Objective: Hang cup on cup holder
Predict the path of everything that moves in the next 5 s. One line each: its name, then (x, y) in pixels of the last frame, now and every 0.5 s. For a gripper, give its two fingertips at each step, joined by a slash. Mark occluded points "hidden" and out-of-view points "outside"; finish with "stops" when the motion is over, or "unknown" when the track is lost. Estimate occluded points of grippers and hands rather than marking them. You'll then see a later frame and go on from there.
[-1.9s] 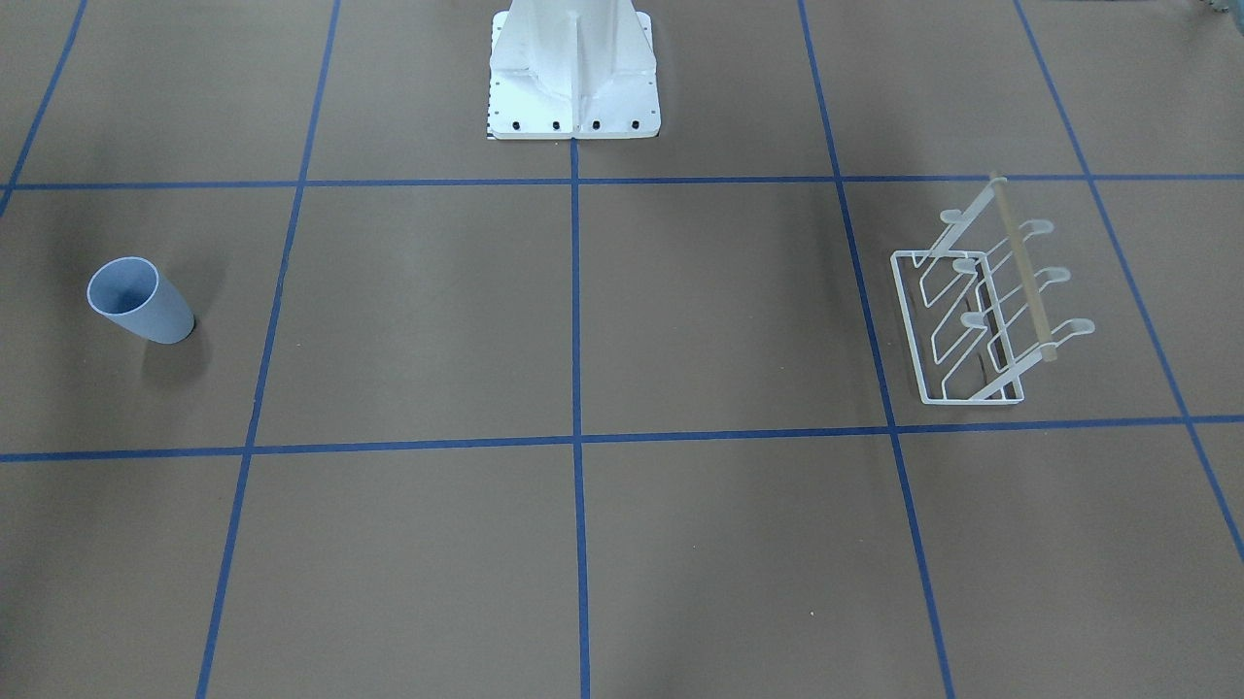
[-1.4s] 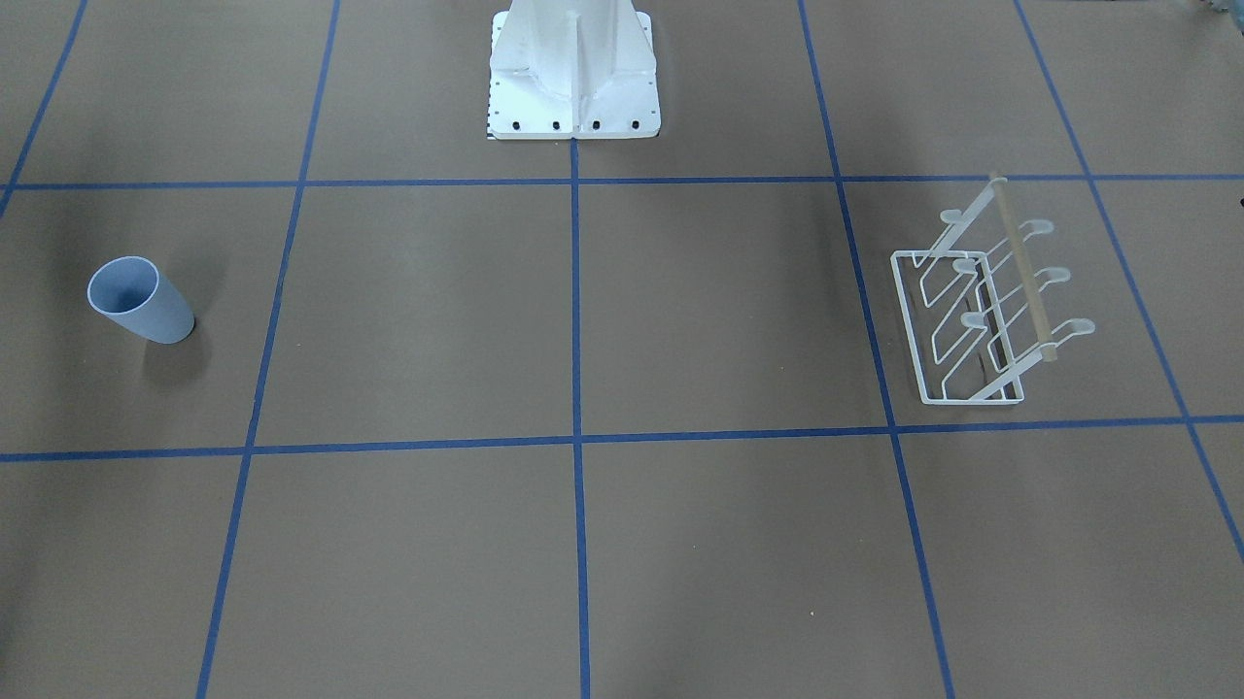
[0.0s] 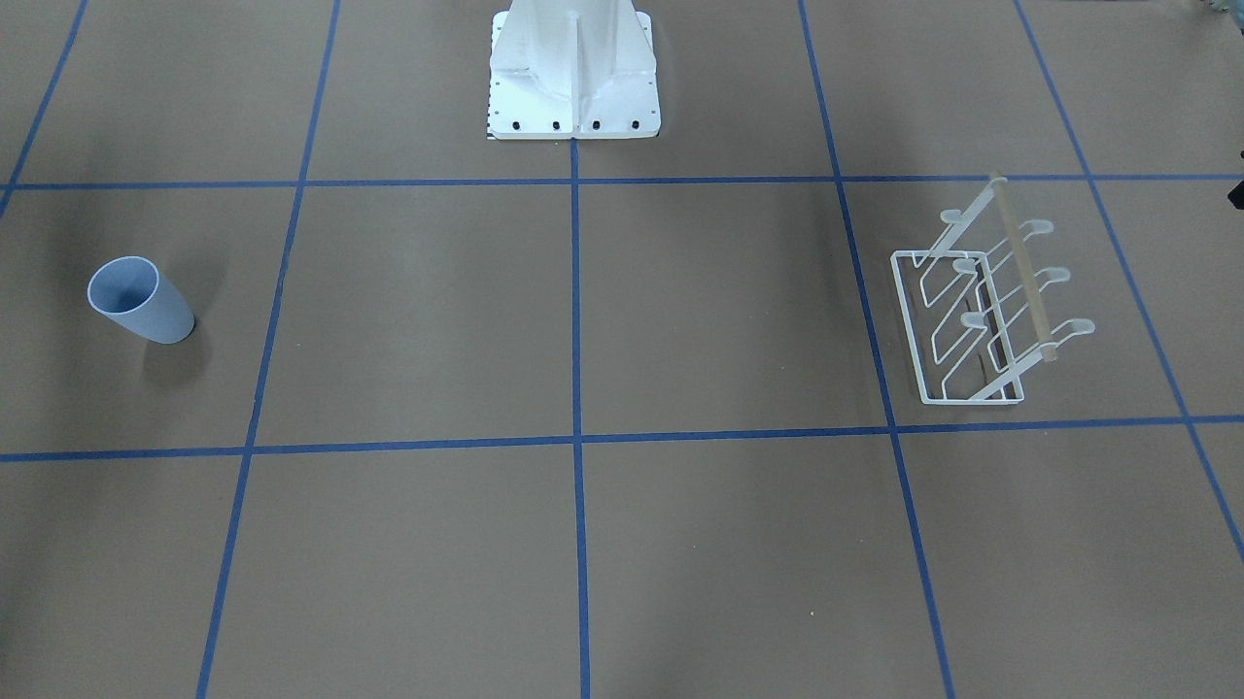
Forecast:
light blue cup: (142, 301) (142, 301) (142, 301) (142, 301) (142, 301) (143, 297) (147, 286) (155, 273) (203, 251) (252, 229) (305, 210)
robot's left gripper: outside/(1232, 203) outside/(1228, 199) outside/(1225, 199) outside/(1223, 199) outside/(1223, 198) outside/(1223, 198) outside/(1223, 199) outside/(1219, 197) (1232, 219)/(1166, 202) (1056, 250)/(994, 226) (881, 254)/(820, 227)
robot's right gripper: outside outside outside (64, 312)/outside (94, 313)/(13, 346) (101, 314)/(29, 344) (96, 317)/(79, 324) (79, 286)/(76, 288) (110, 274)/(107, 276) (191, 246)/(189, 248) (321, 225)/(318, 227)

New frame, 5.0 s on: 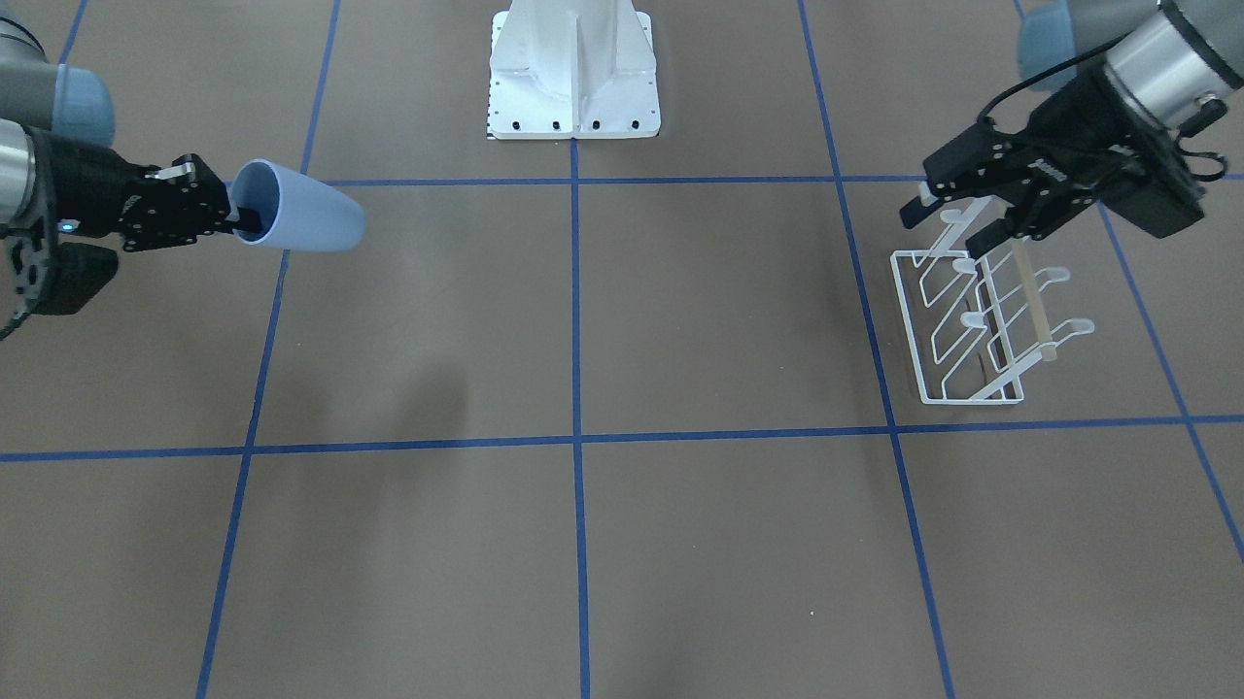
light blue cup: (297, 208) (406, 235) (493, 240) (541, 203) (558, 158) (574, 112) (576, 88) (574, 72) (576, 64) (577, 62) (695, 155)
robot's left gripper: (893, 254)/(831, 227) (783, 255)/(721, 231) (770, 255)/(708, 234) (731, 248)/(684, 225) (674, 205)/(653, 167) (631, 147)/(626, 97) (628, 134)/(630, 80) (611, 116)/(612, 60) (602, 102)/(603, 48) (601, 95)/(602, 52) (653, 172)/(646, 127)
robot's right gripper: (313, 224)/(311, 226) (395, 248)/(392, 250) (456, 269)/(453, 271) (514, 213)/(513, 215) (542, 156)/(541, 157) (546, 118)/(546, 120) (540, 86)/(540, 88) (548, 86)/(548, 88) (551, 84)/(552, 85) (516, 83)/(525, 102) (376, 133)/(388, 189)

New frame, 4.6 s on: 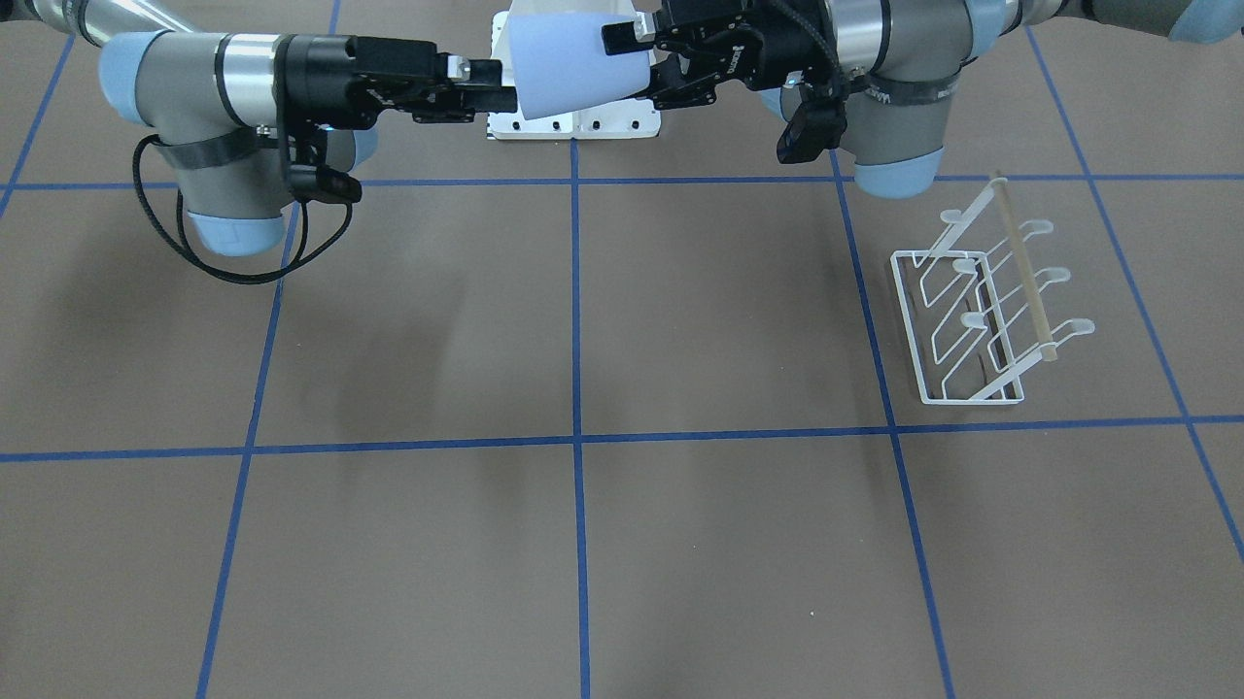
light blue cup: (577, 62) (709, 166) (840, 270) (945, 322) (1025, 324) (1100, 326) (1053, 318) (1007, 310) (984, 314) (980, 327) (974, 337)
robot's left gripper: (602, 96)/(603, 53) (663, 185)/(655, 141) (879, 300)/(853, 275) (1022, 323)/(984, 312) (1132, 351)/(1071, 347) (1154, 307)/(1085, 313) (1099, 289)/(1034, 294) (1032, 286)/(972, 293) (1030, 297)/(972, 305) (1022, 316)/(966, 324) (1016, 311)/(945, 317)
robot's right gripper: (503, 85)/(515, 107) (364, 144)/(372, 202) (198, 267)/(173, 325) outside outside outside outside outside outside stops

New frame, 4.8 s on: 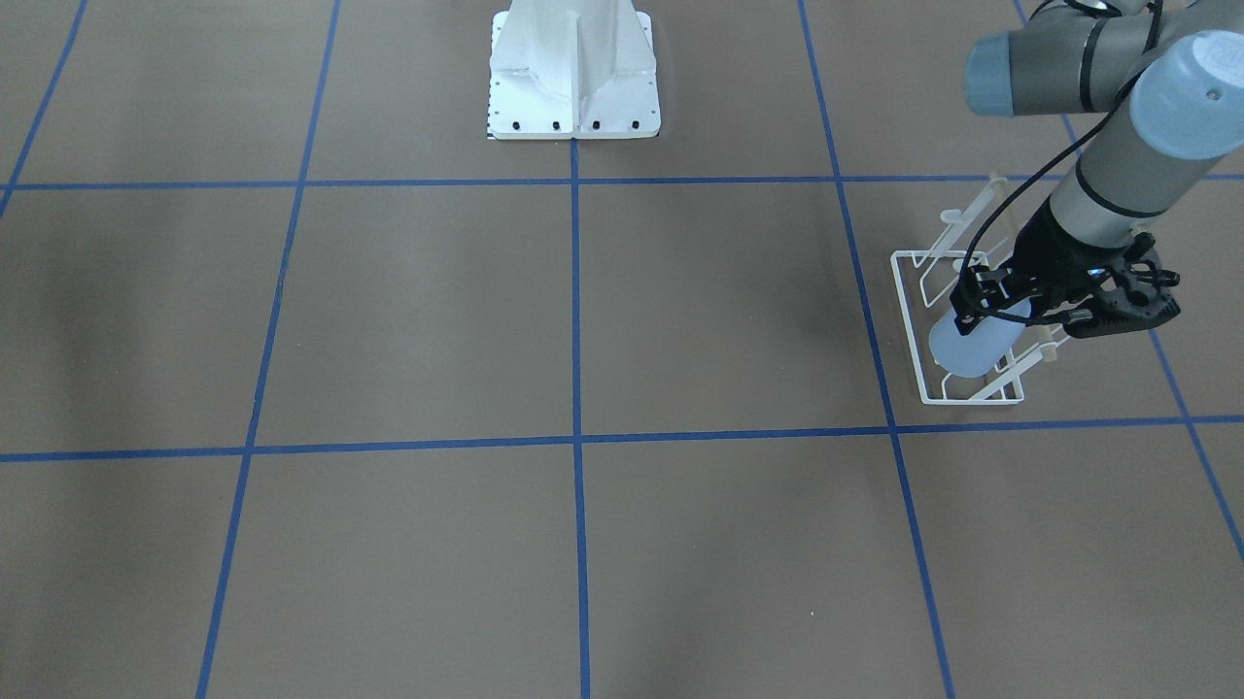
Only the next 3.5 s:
light blue cup: (978, 336) (968, 340) (958, 345) (949, 349) stops
robot's left gripper: (1014, 321)/(956, 328) (1041, 287)/(963, 287) (1179, 265)/(1092, 257) outside/(1200, 251) outside/(1213, 253) stops

